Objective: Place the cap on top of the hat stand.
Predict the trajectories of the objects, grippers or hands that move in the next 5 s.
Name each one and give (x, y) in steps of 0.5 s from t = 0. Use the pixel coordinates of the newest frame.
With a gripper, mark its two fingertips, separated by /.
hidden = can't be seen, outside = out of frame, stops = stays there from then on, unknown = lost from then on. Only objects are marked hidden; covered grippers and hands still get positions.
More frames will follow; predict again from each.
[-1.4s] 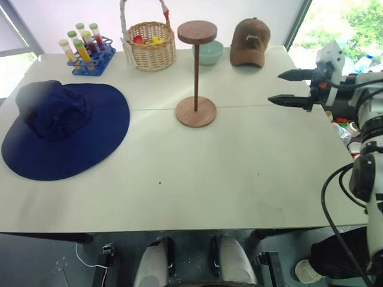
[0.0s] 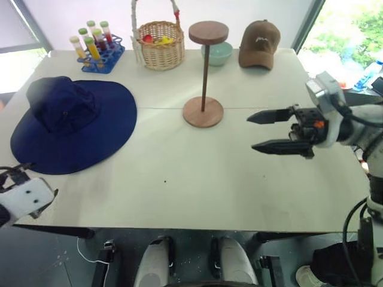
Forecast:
navy wide-brim hat: (74, 124) (75, 123) (87, 114) (85, 103) (82, 100) (78, 93) (82, 61) (92, 23) (148, 16) (204, 10) (239, 18)
left gripper: (35, 163)/(57, 190) (60, 155)/(74, 178) (74, 140)/(84, 159) (66, 116)/(76, 134) (69, 115)/(72, 122) (66, 111)/(67, 114) outside outside outside outside outside
right gripper: (247, 120)/(251, 147) (248, 118)/(251, 146) (247, 112)/(250, 142) (246, 110)/(248, 140) (250, 101)/(248, 130) (255, 93)/(249, 121) (276, 74)/(269, 103) (298, 55)/(290, 84) (313, 56)/(301, 87) (327, 57)/(312, 90) (335, 63)/(317, 93)

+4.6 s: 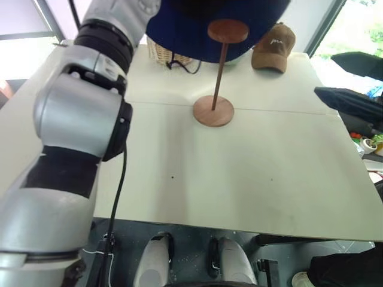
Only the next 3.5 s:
navy wide-brim hat: (215, 8) (243, 22) (239, 38) (218, 54) (217, 74) (211, 80) (212, 82) (209, 81)
left gripper: outside outside outside (185, 27)/(187, 31) (181, 87)/(181, 91) (176, 96)/(175, 105) (146, 94)/(151, 118) (87, 78)/(103, 105)
right gripper: (330, 57)/(314, 90) (336, 64)/(317, 93) (340, 64)/(320, 90) (342, 63)/(323, 88) (335, 65)/(317, 91) (328, 69)/(310, 93) (316, 79)/(300, 103) (321, 76)/(308, 99)

